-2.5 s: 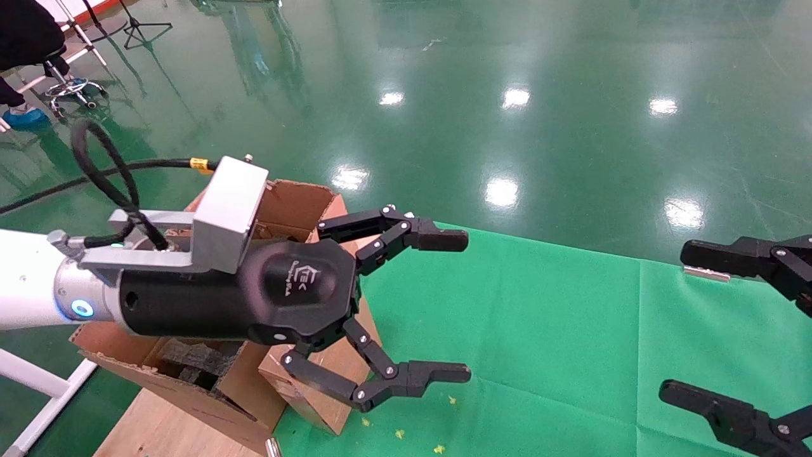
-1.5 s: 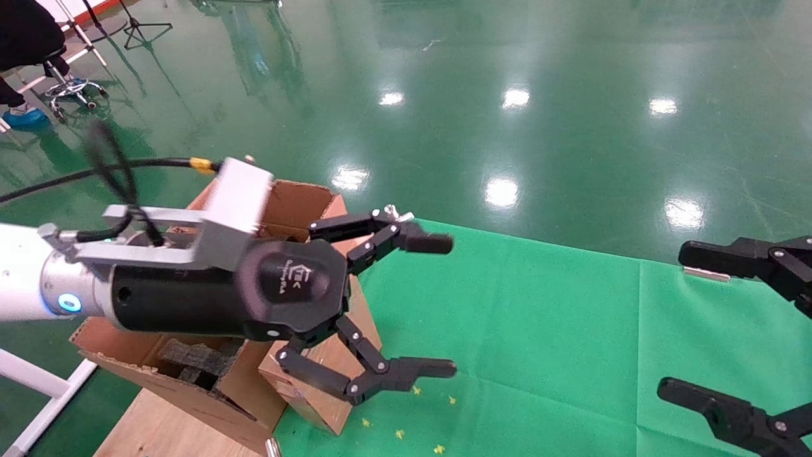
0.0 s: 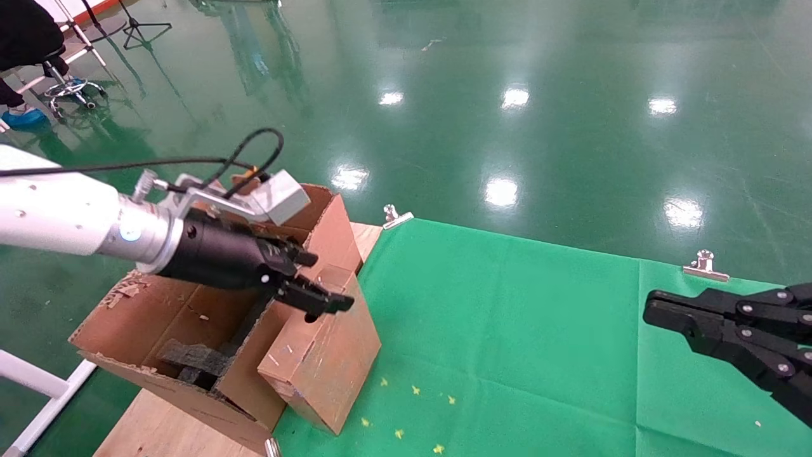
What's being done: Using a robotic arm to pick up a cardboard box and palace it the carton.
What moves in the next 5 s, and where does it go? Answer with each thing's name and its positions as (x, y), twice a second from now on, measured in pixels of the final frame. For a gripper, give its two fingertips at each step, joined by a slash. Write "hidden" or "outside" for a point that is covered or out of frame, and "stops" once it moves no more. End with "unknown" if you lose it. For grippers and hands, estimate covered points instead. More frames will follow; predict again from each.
small brown cardboard box: (320, 349) (320, 349) (320, 349) (320, 348) (319, 315) (291, 200) (177, 215) (157, 272) (176, 278) (192, 288) (201, 306)
robot's left gripper: (348, 303)/(325, 265) (339, 331)/(317, 292) (338, 332)/(316, 293) (339, 328)/(320, 295) (350, 298)/(338, 277) (298, 153)/(288, 140) (195, 171)/(183, 161) (167, 220)/(156, 213) (188, 218)/(177, 212) (204, 257)/(194, 252) (211, 282)/(202, 278)
robot's right gripper: (785, 369)/(787, 353) (785, 364)/(786, 357) (785, 367)/(787, 354) (787, 388)/(794, 337) (804, 429)/outside outside outside stops

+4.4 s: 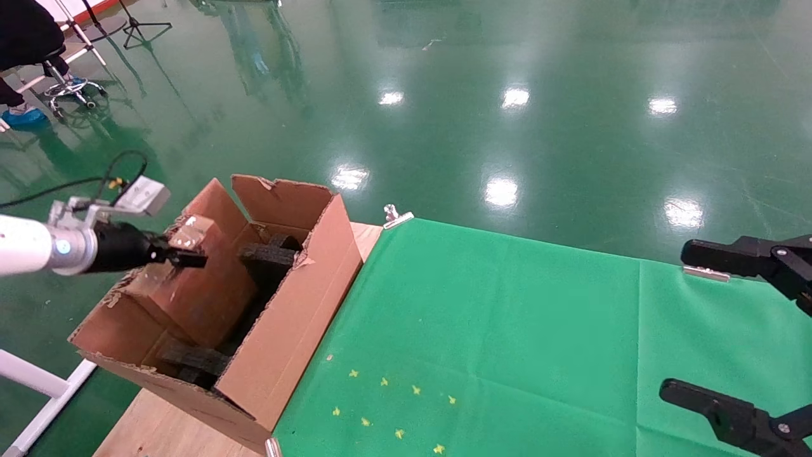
small brown cardboard box: (190, 283) (200, 306) (203, 306) (225, 323) (233, 330) stops
robot's left gripper: (202, 247)/(191, 241) (211, 282)/(201, 277) (212, 284)/(200, 279) (219, 277)/(197, 265) (242, 225)/(212, 206) (247, 218)/(216, 194) (291, 219)/(264, 191) (356, 232)/(335, 192) (409, 267)/(395, 205) (447, 335)/(444, 236) (455, 375)/(459, 255)

